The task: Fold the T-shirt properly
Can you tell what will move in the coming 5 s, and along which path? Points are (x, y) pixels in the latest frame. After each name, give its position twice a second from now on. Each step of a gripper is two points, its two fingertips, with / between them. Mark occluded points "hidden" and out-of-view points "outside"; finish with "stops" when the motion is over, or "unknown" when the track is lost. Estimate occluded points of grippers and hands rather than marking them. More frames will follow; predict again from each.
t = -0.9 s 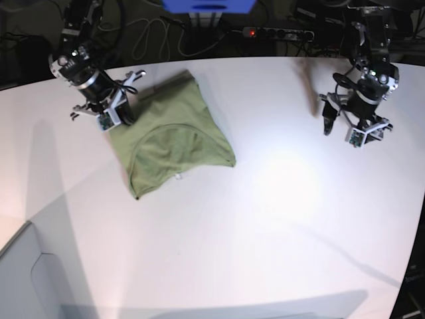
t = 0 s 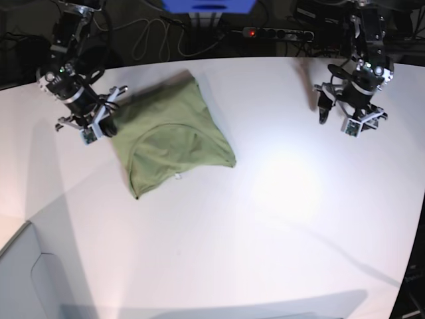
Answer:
olive green T-shirt: (170, 136) (170, 135) (169, 135) (169, 131) (168, 125) stops
robot's left gripper: (356, 137)/(331, 129) (356, 138)/(331, 129) (353, 127)/(327, 119) (352, 124)/(326, 116) (347, 119)/(322, 111) (347, 115)/(322, 107) (332, 97)/(322, 93) (320, 32)/(319, 32) (286, 13)/(286, 13) (270, 6)/(270, 6) (264, 13)/(264, 13)
robot's right gripper: (107, 141)/(106, 141) (105, 122)/(104, 122) (125, 143)/(124, 143) (117, 116)/(116, 117) (121, 99)/(120, 99) (121, 103)/(120, 104) (90, 88)/(89, 88) (75, 39)/(74, 39) (109, 27)/(109, 27) (109, 37)/(109, 37) (111, 35)/(110, 35)

